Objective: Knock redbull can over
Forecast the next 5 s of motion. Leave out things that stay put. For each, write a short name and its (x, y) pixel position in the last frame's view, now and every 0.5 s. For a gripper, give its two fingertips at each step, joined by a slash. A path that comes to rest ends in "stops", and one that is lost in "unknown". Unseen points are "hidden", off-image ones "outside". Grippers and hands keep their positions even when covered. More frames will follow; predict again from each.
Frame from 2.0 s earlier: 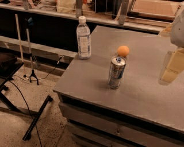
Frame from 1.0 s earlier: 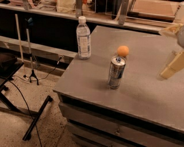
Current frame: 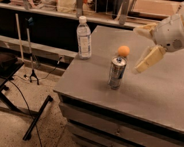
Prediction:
robot gripper with yellow fingers: (134, 72)/(135, 30) (137, 75)/(138, 35) (135, 77)/(135, 38) (130, 80)/(132, 41) (126, 83)/(129, 43) (122, 84)/(125, 46) (119, 86)/(122, 48) (117, 86)/(120, 49) (114, 89)/(116, 51) (112, 86)/(114, 53) (107, 77)/(109, 58)

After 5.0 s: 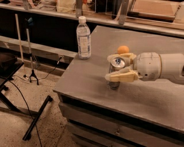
silver and blue Red Bull can: (116, 73) (120, 68) (125, 63) (131, 60) (139, 61) (140, 68) (140, 69) (136, 72) (130, 75) (123, 77) (121, 81)
robot gripper with yellow fingers: (107, 77)/(109, 58) (110, 71)/(112, 55) (114, 66)/(115, 51) (118, 62)/(119, 49) (124, 64)/(124, 51) (124, 70)/(125, 58) (124, 71)/(124, 59) (121, 76)/(121, 63) (115, 80)/(117, 68) (110, 84)/(112, 71) (110, 89)/(112, 67)

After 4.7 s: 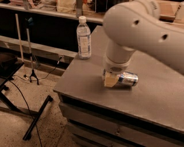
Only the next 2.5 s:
silver and blue Red Bull can: (120, 78) (122, 82) (123, 87) (124, 87) stops
robot gripper with yellow fingers: (108, 85)/(110, 72) (110, 91)/(113, 64) (113, 97)/(116, 56) (119, 99)/(118, 57) (123, 101)/(123, 57) (123, 101)/(123, 57)

